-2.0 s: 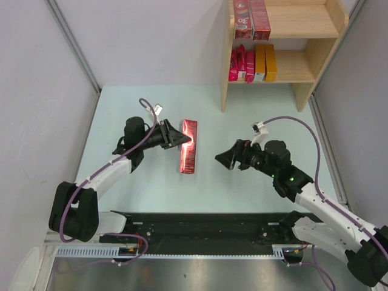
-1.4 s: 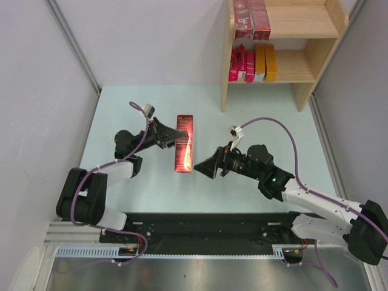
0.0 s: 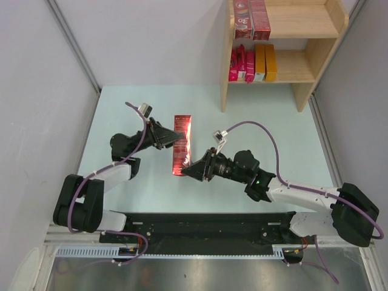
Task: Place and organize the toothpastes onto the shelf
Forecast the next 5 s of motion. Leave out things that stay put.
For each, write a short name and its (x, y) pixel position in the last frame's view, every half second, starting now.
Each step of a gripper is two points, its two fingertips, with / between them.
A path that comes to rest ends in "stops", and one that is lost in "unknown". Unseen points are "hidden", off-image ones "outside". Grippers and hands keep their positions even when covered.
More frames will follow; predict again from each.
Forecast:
red toothpaste box: (182, 145) (187, 143) (204, 141) (203, 113) (203, 78) (238, 23) (299, 7) (300, 8) (293, 11) (290, 13) (289, 15)
robot's left gripper: (185, 136)/(183, 134) (170, 127)/(177, 130) (144, 140)/(162, 136) (146, 144)/(165, 140) (148, 145)/(167, 142) (149, 145)/(168, 143) (152, 146)/(170, 144) (153, 147)/(171, 145) stops
robot's right gripper: (182, 170)/(185, 168) (188, 168)/(191, 166) (204, 164)/(209, 163) (206, 160)/(211, 158) (201, 108)/(208, 106) (225, 50)/(233, 49) (285, 25)/(291, 28) (294, 24)/(299, 28) (279, 24)/(283, 28) (279, 26)/(283, 29) (280, 30)/(283, 34)

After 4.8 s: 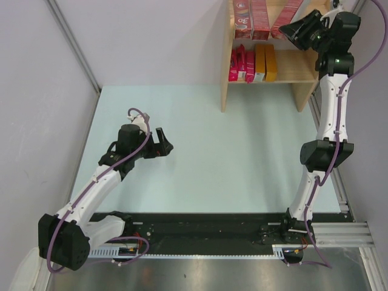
red toothpaste box: (290, 15) (287, 15) (290, 15) (290, 15) (289, 15) (286, 15) (275, 15) stops
robot's right gripper: (280, 29)/(284, 33) (278, 28)/(284, 36) (283, 28)/(296, 38) (293, 14)/(308, 26) (292, 9)/(304, 23) (279, 6)/(291, 17) (269, 7)/(283, 17) (277, 18)/(292, 29) (290, 49)/(309, 58) (272, 116)/(292, 122) (262, 157)/(280, 163)

